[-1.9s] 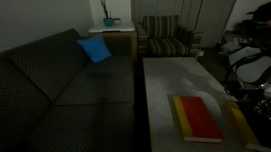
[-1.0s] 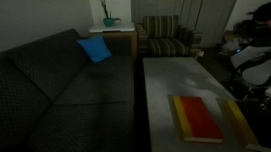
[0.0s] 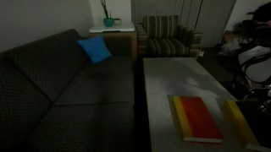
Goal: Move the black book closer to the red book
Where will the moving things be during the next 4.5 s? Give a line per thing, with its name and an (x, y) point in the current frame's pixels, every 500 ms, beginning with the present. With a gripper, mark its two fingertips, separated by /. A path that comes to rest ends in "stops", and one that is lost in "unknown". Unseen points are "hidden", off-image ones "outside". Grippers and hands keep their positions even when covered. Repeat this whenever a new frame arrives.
black book with yellow spine: (259, 124) (253, 125) (246, 126) (241, 127) (238, 127) (236, 127) (234, 127) (232, 126) stops
robot gripper: outside outside (269, 126)/(267, 122) (264, 126)/(261, 122) (260, 125)/(257, 121) (257, 124)/(255, 121) (255, 123)/(252, 119) (247, 118)/(244, 114) (243, 110)/(240, 106) (240, 102)/(237, 99)

